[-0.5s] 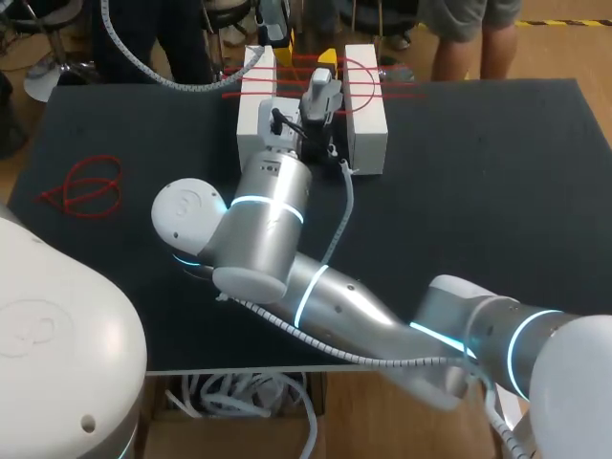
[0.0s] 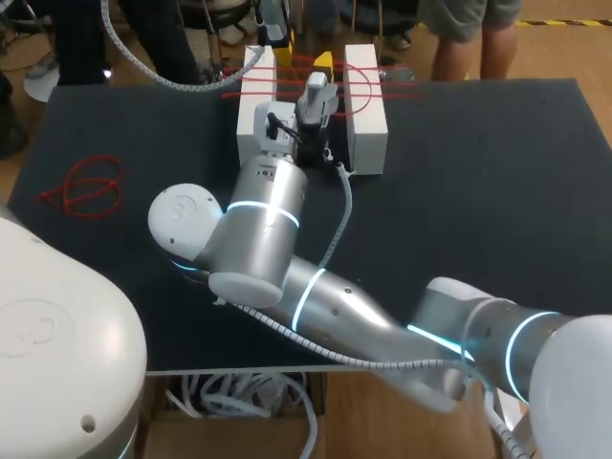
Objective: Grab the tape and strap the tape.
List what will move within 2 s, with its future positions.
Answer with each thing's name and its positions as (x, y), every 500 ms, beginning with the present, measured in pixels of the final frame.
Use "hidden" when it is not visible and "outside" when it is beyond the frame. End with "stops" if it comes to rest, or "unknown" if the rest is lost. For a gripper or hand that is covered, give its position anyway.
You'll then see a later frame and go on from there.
red zip tie: (331, 83) (325, 84) (318, 87) (320, 84) (320, 82)
robot's right gripper: (327, 62) (316, 61) (301, 63) (295, 60) (315, 72)

